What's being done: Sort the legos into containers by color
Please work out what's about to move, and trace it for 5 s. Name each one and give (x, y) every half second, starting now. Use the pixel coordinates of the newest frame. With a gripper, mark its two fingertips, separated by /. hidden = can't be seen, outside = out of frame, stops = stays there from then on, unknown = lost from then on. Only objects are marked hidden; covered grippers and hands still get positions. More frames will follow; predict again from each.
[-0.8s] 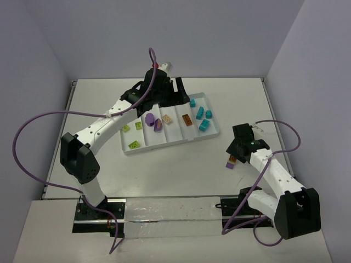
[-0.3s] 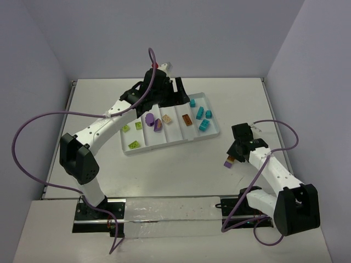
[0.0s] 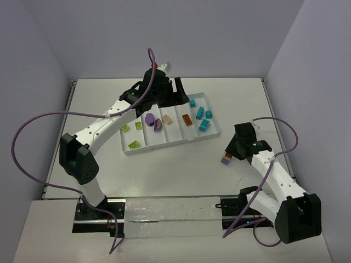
purple lego brick: (225, 161) (194, 131) (186, 125) (180, 128) (178, 128) (169, 123) (156, 119) (151, 133) stops
lime green lego brick: (227, 158) (198, 129) (191, 123) (185, 126) (184, 126) (186, 124) (192, 121) (195, 124) (191, 124) (185, 128) (180, 130)
brown lego plate: (229, 156) (202, 127) (195, 120) (190, 123) (188, 123) (190, 121) (197, 120) (199, 122) (196, 122) (189, 125) (184, 128)
robot's left gripper: (173, 102)/(188, 100) (157, 108)/(168, 105) (173, 127)/(178, 127) (181, 129)/(182, 131) (182, 130)/(182, 131) (172, 124)/(174, 124) (156, 120)/(160, 118) (145, 133)/(155, 130) (154, 116)/(164, 114) (172, 122)/(176, 124) (179, 130)/(180, 132)
robot's right gripper: (227, 150)/(233, 154) (199, 126)/(202, 126) (193, 119)/(194, 119) (188, 122)/(189, 121) (187, 122)/(187, 121) (188, 120)/(189, 120) (195, 118)/(198, 119) (197, 121)/(201, 122) (195, 121)/(198, 122) (187, 125)/(188, 124) (182, 127)/(183, 126)

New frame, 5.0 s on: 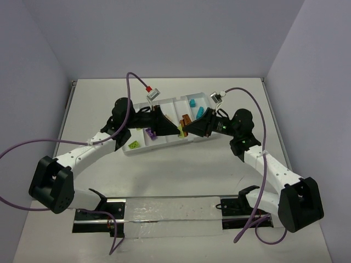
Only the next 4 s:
lime green lego brick: (180, 130) (179, 131) (175, 132) (154, 132) (131, 132) (130, 136) stops
brown lego plate: (184, 128) (183, 129) (183, 126) (186, 123) (190, 121) (185, 118) (184, 120) (185, 124) (185, 125)
robot's left gripper: (179, 129)/(180, 131) (180, 131)/(180, 132) (176, 133)/(177, 134) (150, 125)/(154, 123) (129, 133)/(133, 131) (123, 131)/(137, 124) (122, 119)/(136, 112) (119, 121)/(134, 113) (113, 110)/(128, 103)
robot's right gripper: (183, 128)/(184, 126) (181, 127)/(182, 126) (182, 125)/(184, 124) (185, 120)/(189, 119) (188, 120)/(192, 121) (185, 116)/(190, 117) (181, 118)/(186, 118) (181, 117)/(192, 119) (202, 95)/(218, 100)

